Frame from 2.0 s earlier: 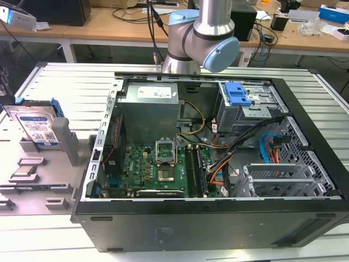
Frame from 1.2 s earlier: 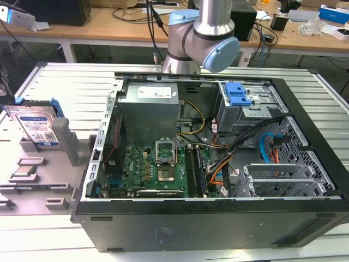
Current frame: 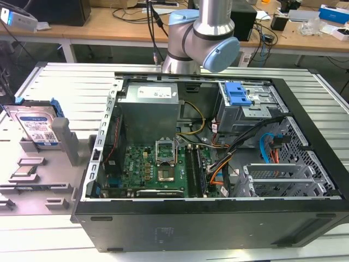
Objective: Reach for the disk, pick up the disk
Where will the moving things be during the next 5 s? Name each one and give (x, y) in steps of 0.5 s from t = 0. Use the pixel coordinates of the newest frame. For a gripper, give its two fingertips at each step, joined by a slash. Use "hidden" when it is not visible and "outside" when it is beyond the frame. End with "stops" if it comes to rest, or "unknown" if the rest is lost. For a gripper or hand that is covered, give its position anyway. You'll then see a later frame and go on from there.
black robot gripper: (9, 98)/(0, 108) (10, 98)/(0, 108) (10, 98)/(0, 108) (10, 98)/(0, 108) (11, 96)/(1, 108) (13, 95)/(1, 108) (14, 93)/(2, 108) (16, 94)/(5, 109) (18, 94)/(7, 110) (21, 95)/(10, 111) (23, 96)/(12, 112)

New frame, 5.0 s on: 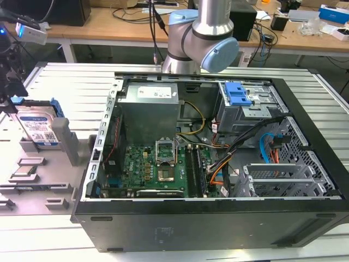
black robot gripper: (23, 96)/(12, 112) (24, 97)/(13, 114) (25, 98)/(14, 115) (25, 100)/(15, 117) (26, 101)/(15, 118) (27, 103)/(16, 120) (28, 105)/(18, 122) (29, 107)/(19, 124) stops

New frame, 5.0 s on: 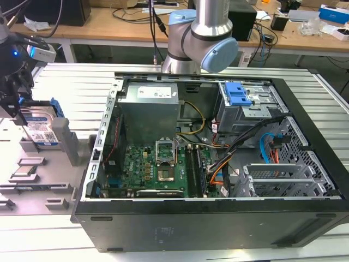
hard disk in blue caddy: (39, 125) (39, 125) (39, 124) (39, 124) (39, 124) (39, 123) (39, 122) (38, 121) (38, 120) (37, 117) (36, 114)
black robot gripper: (31, 108)/(21, 125) (30, 109)/(22, 124) (30, 110)/(23, 123) (29, 111)/(23, 123) (28, 112)/(24, 122) (28, 111)/(23, 121) (28, 110)/(23, 120) (27, 109)/(22, 119) (26, 108)/(21, 117) (25, 105)/(20, 115) (23, 102)/(18, 112)

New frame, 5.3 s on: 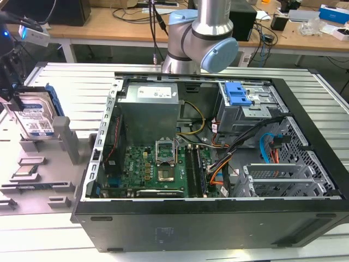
hard disk in blue caddy: (35, 113) (33, 109) (31, 105) (29, 101) (27, 95) (25, 91) (23, 86) (21, 82) (19, 77) (16, 72) (13, 66)
black robot gripper: (22, 100)/(17, 110) (19, 96)/(14, 106) (16, 91)/(11, 101) (14, 87)/(8, 96) (10, 81)/(5, 90) (8, 76)/(2, 85) (5, 72)/(1, 81) outside outside outside outside

